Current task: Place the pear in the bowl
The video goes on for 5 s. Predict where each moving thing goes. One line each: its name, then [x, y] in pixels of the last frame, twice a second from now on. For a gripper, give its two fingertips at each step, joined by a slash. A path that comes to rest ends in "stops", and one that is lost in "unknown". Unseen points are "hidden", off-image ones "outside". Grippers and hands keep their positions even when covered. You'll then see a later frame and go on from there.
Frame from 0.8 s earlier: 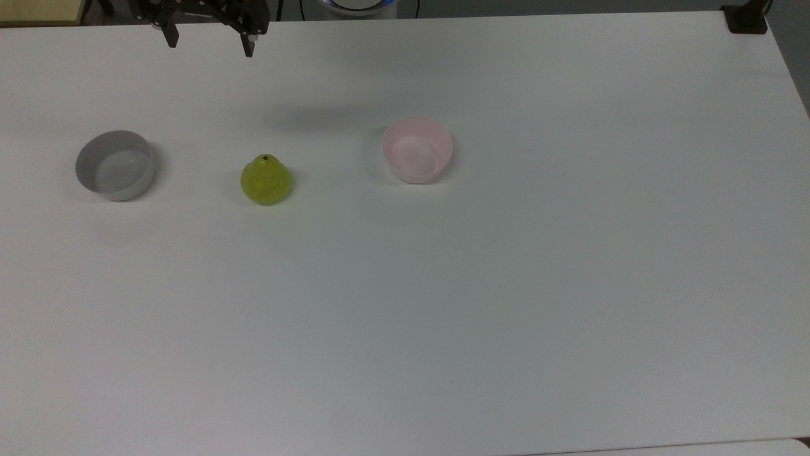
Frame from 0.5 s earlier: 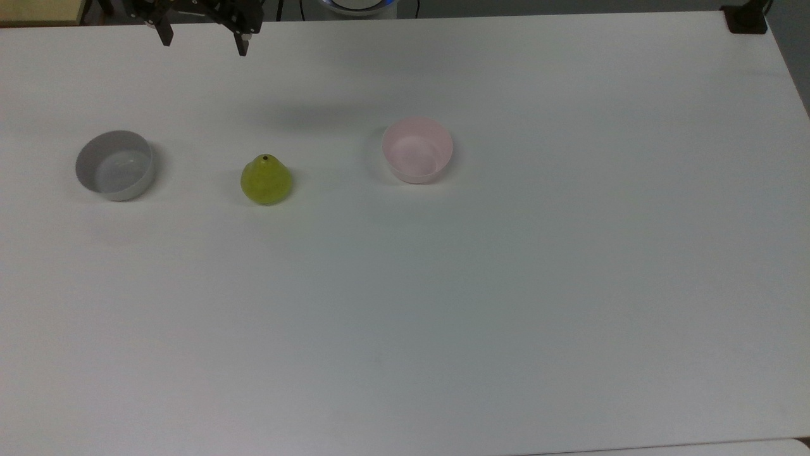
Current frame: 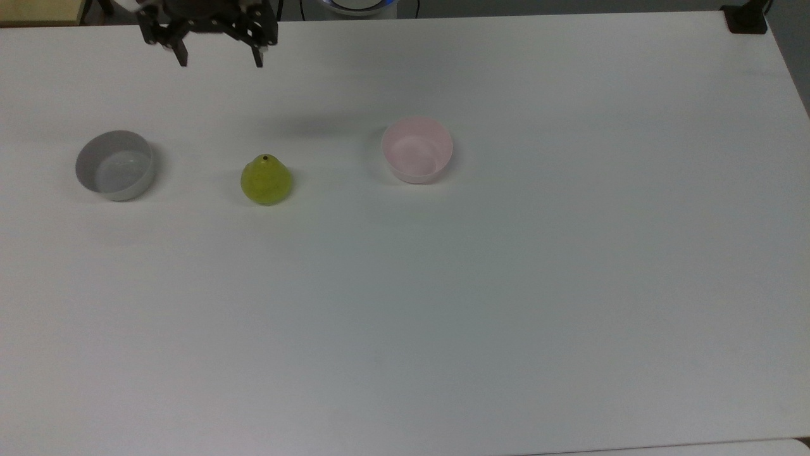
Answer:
green pear: [266, 180] [266, 180] [266, 180] [261, 174] [278, 152] [337, 123] [412, 124] [418, 144] [425, 154] stops
gripper: [188, 59]/[256, 61] [241, 146]/[300, 142] [241, 168]/[295, 161] [241, 175]/[286, 169] [230, 147]/[280, 143] [321, 121]/[370, 112] [388, 124]/[433, 113] [400, 143]/[441, 131] [402, 157]/[450, 143] [389, 144]/[442, 132] [265, 74]/[330, 74]

